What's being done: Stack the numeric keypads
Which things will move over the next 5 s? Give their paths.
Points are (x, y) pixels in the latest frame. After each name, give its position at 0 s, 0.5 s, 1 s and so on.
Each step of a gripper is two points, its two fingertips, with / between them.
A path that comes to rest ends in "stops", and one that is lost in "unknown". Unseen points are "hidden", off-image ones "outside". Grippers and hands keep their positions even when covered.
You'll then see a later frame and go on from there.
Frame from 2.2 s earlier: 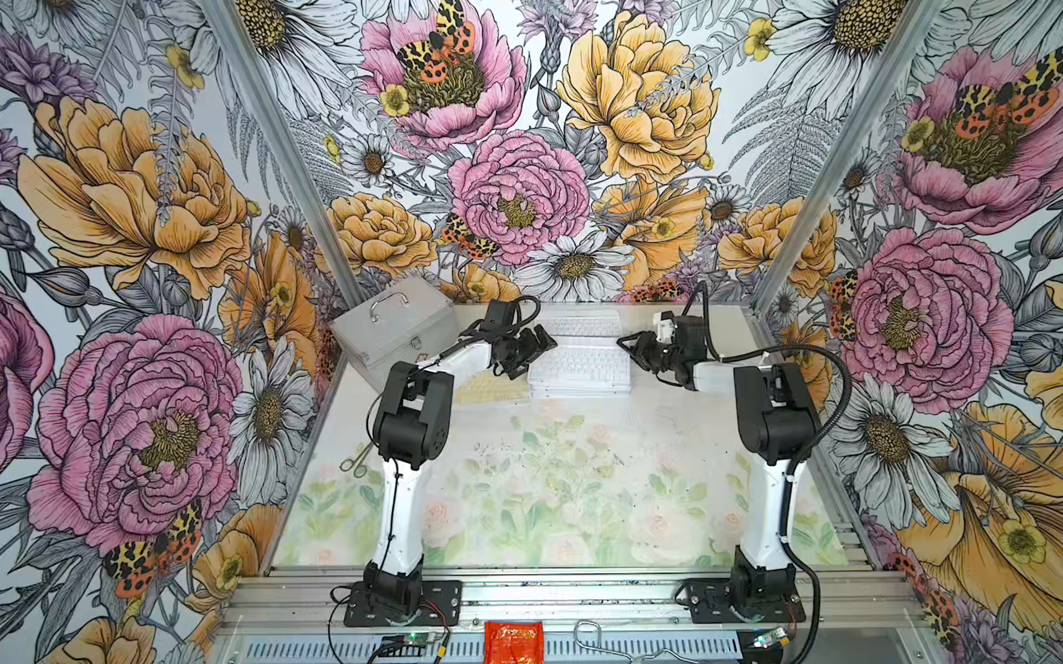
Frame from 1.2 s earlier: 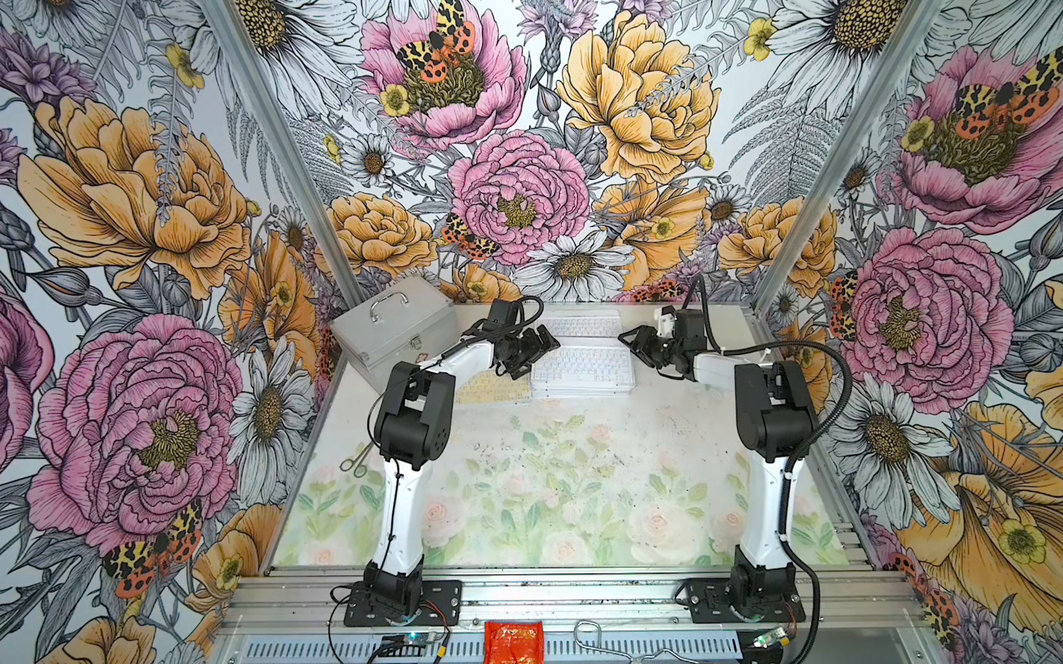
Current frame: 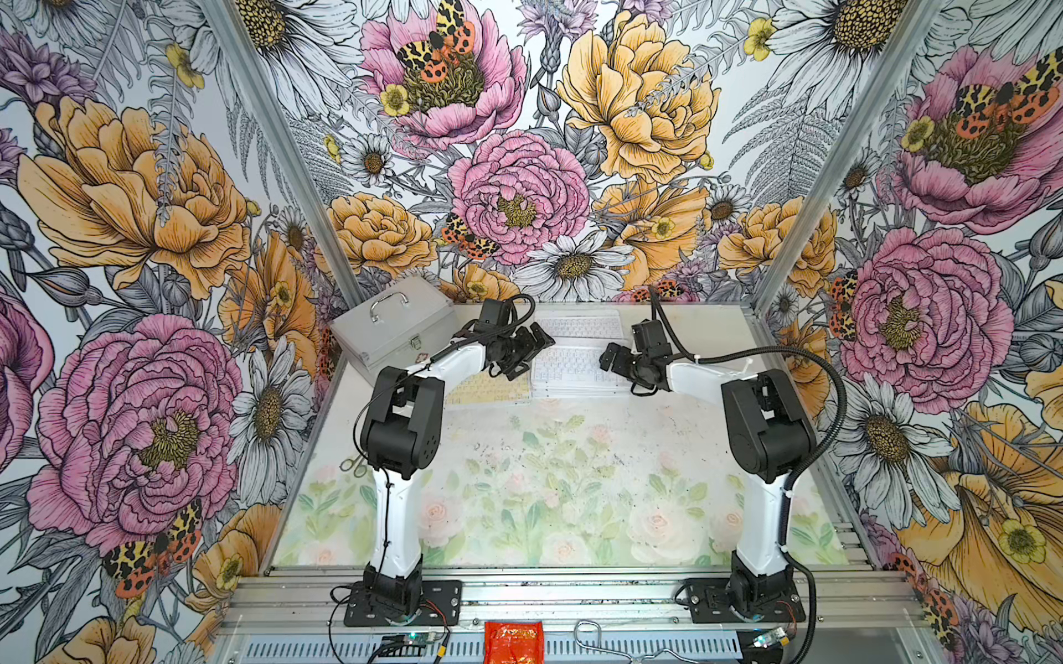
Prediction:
yellow keypad: (487, 383) (487, 383) (486, 383) (486, 383) (485, 383) (485, 383) (484, 384) (483, 386) (482, 388) (482, 402) (483, 415)
robot's left gripper: (530, 366)/(554, 342) (530, 366)/(555, 342) (531, 366)/(555, 342) (513, 373)/(537, 347) (508, 381)/(533, 355) (505, 382)/(529, 356) (498, 379)/(524, 354) (486, 353)/(516, 336) (477, 362)/(508, 346) (477, 383)/(509, 366) (489, 351)/(518, 332)
robot's right gripper: (602, 359)/(633, 372) (599, 357)/(632, 369) (597, 354)/(631, 364) (609, 369)/(645, 375) (617, 398)/(654, 402) (618, 389)/(655, 394) (615, 393)/(652, 397) stops

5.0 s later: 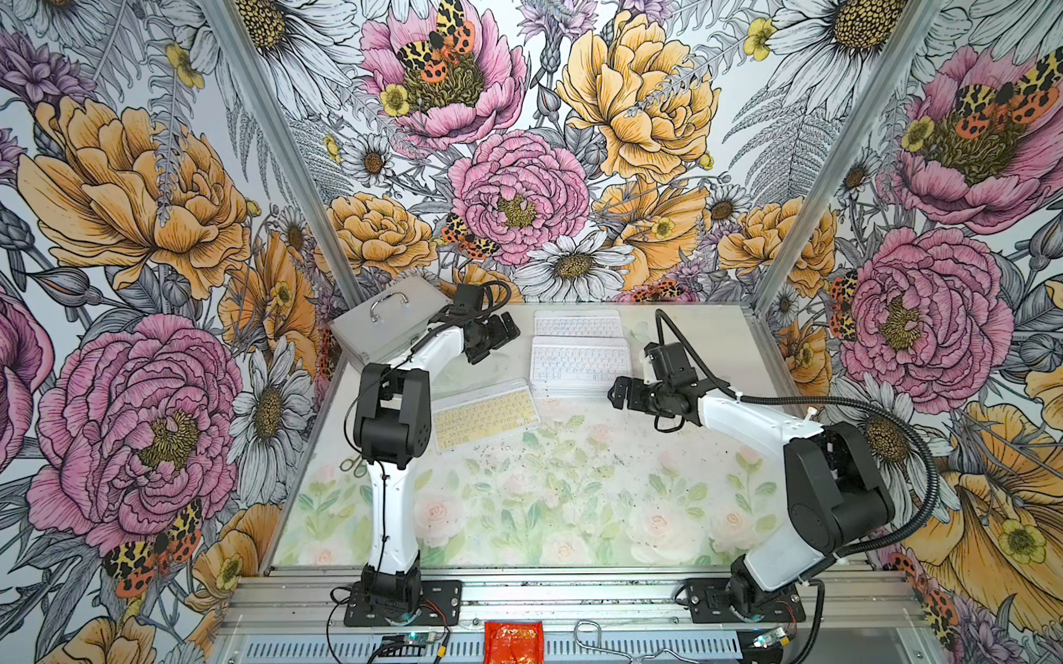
yellow keypad: (483, 415) (483, 415) (482, 433) (482, 447) (493, 450) (507, 451) (520, 451) (534, 444) (574, 432) (594, 429) (596, 428)
robot's left gripper: (489, 351)/(518, 332) (493, 375)/(520, 354) (498, 399)/(527, 377) (475, 400)/(506, 377) (420, 458)/(454, 430) (419, 458)/(452, 431) (459, 435)/(492, 414) (480, 431)/(513, 411) (520, 424)/(551, 405) (544, 425)/(573, 406) (545, 425)/(573, 406)
robot's right gripper: (610, 395)/(646, 402) (611, 395)/(647, 402) (613, 393)/(648, 401) (602, 400)/(637, 407) (564, 422)/(599, 423) (555, 424)/(589, 425) (550, 428)/(581, 436) (559, 425)/(587, 438) (598, 407)/(625, 425) (625, 392)/(649, 412) (625, 382)/(647, 402)

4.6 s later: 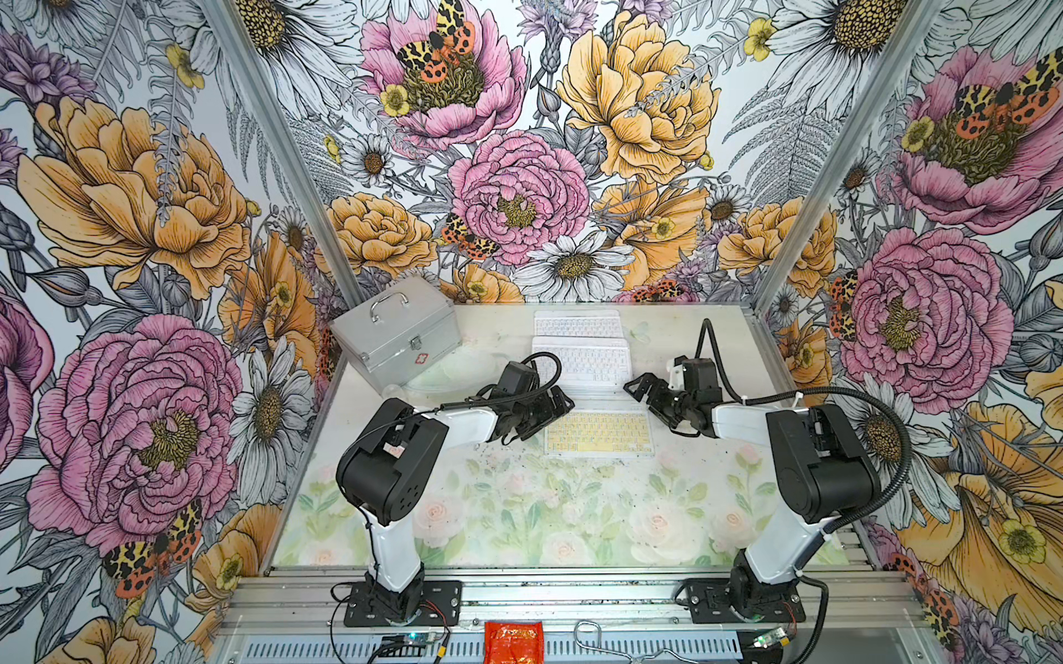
robot's right gripper: (626, 387)/(650, 407) (625, 382)/(646, 402) (626, 383)/(646, 403) (628, 383)/(647, 404) (634, 356)/(648, 374) (641, 336)/(647, 358) (646, 335)/(651, 360) (647, 337)/(652, 364) (642, 342)/(651, 368) (635, 337)/(645, 359) (607, 351)/(614, 374)

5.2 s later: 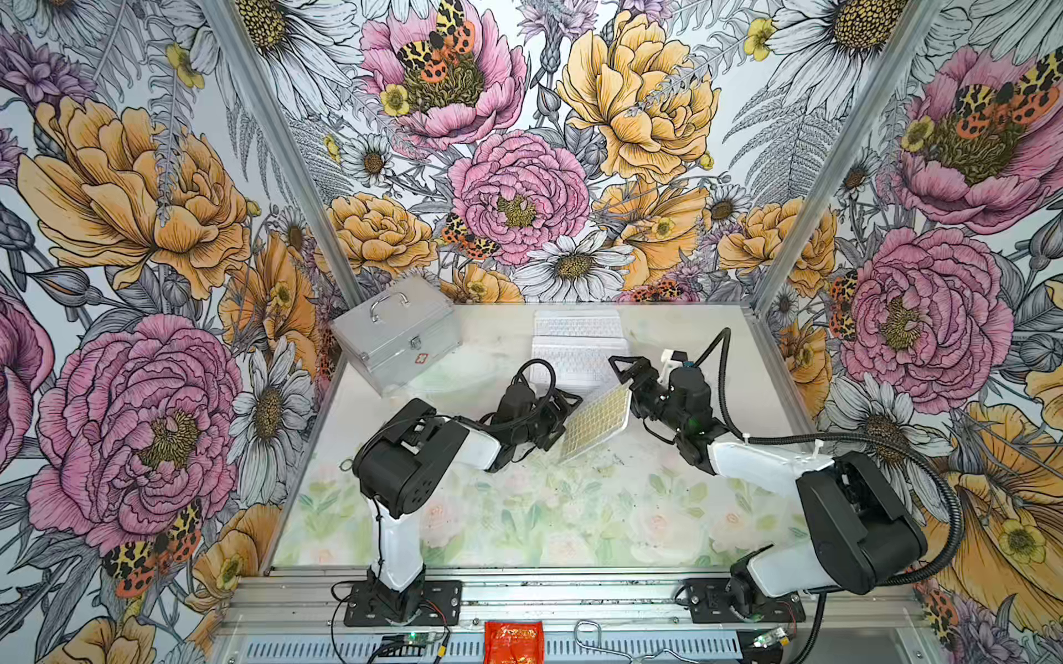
yellow keypad: (595, 420) (596, 422) (595, 419) (594, 415) (589, 388) (585, 362) (576, 344) (580, 346) (581, 350) stops
robot's left gripper: (566, 428)/(582, 401) (566, 428)/(582, 401) (564, 428)/(580, 400) (564, 428)/(580, 401) (562, 428)/(578, 399) (541, 370)/(559, 342) (524, 350)/(547, 325) (526, 347)/(550, 324) (527, 359)/(552, 336) stops
robot's right gripper: (611, 359)/(620, 384) (615, 366)/(626, 388) (611, 363)/(621, 382) (615, 367)/(622, 379) (631, 382)/(632, 383) (624, 330)/(625, 331) (616, 323)/(617, 324) (617, 317)/(618, 318) (616, 325)/(617, 327) (615, 339)/(621, 345) (616, 335)/(626, 343)

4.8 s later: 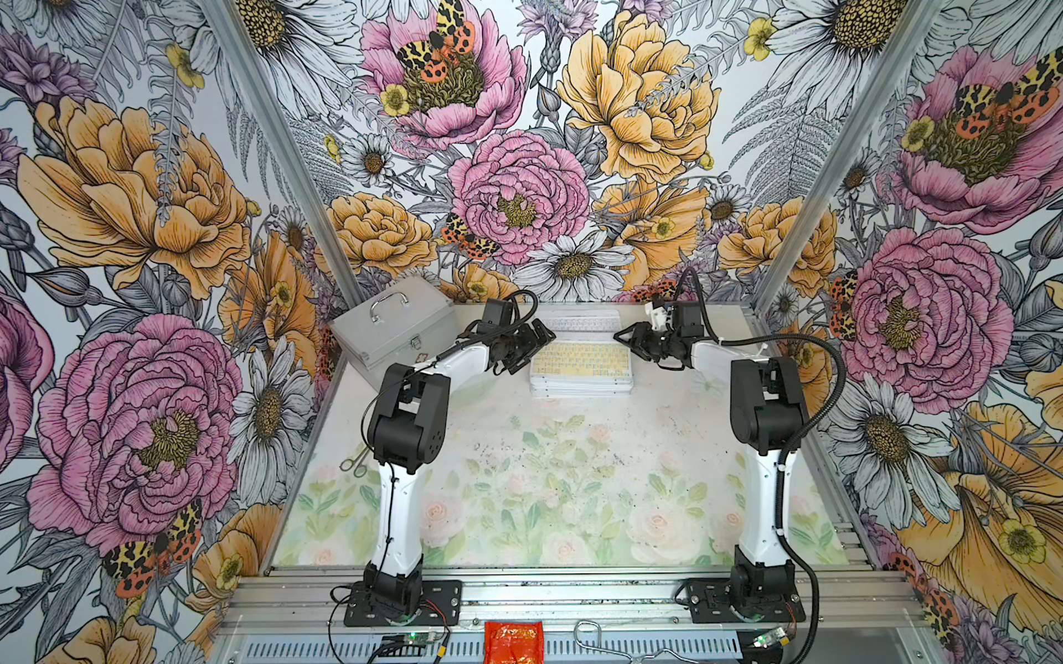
yellow keypad: (581, 355) (581, 357) (581, 357) (581, 357) (580, 357) (569, 357) (547, 357) (531, 357) stops
white keypad: (580, 360) (580, 360) (580, 360) (580, 360) (580, 360) (569, 361) (547, 363) (531, 364) stops
white keypad: (580, 370) (580, 370) (580, 370) (580, 370) (580, 370) (569, 370) (547, 370) (531, 370) stops
robot's left gripper: (530, 358)/(555, 336) (530, 362)/(554, 339) (519, 363)/(544, 341) (516, 369)/(541, 346) (505, 373)/(530, 349) (504, 374)/(529, 350) (498, 376)/(522, 352) (490, 374)/(514, 348) (501, 369)/(527, 345) (561, 353)/(589, 334) (565, 361)/(593, 342)
robot's right gripper: (615, 336)/(624, 343) (617, 334)/(632, 343) (619, 351)/(645, 366) (606, 352)/(630, 369) (603, 351)/(627, 368) (593, 351)/(617, 368) (572, 353)/(595, 370) (549, 354)/(572, 371) (583, 327)/(609, 343) (612, 327)/(645, 338) (611, 339)/(645, 344)

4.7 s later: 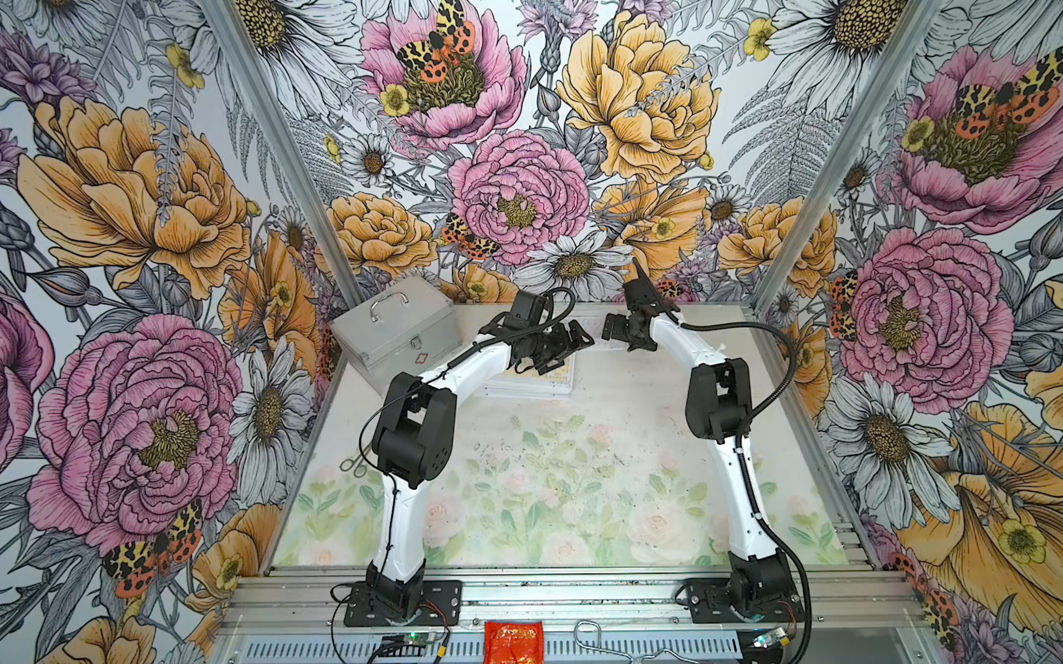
white keypad: (586, 330) (594, 332) (602, 335) (605, 335) (605, 335) (609, 335) (623, 341) (641, 350) (642, 352) (645, 352) (657, 356)
robot's left gripper: (564, 361)/(593, 341) (565, 362)/(593, 342) (561, 376)/(588, 355) (572, 378)/(599, 357) (572, 374)/(600, 354) (582, 365)/(609, 344) (583, 365)/(610, 344) (596, 358)/(623, 338) (596, 348)/(629, 336) (591, 360)/(625, 350) (595, 362)/(628, 351)
robot's right gripper: (609, 333)/(643, 341) (615, 341)/(650, 343) (629, 346)/(665, 346) (689, 389)/(729, 392) (636, 340)/(674, 348) (634, 343)/(669, 348) (655, 352)/(692, 354) (718, 395)/(759, 403) (678, 349)/(713, 365) (652, 346)/(686, 359) (668, 360)/(705, 367)

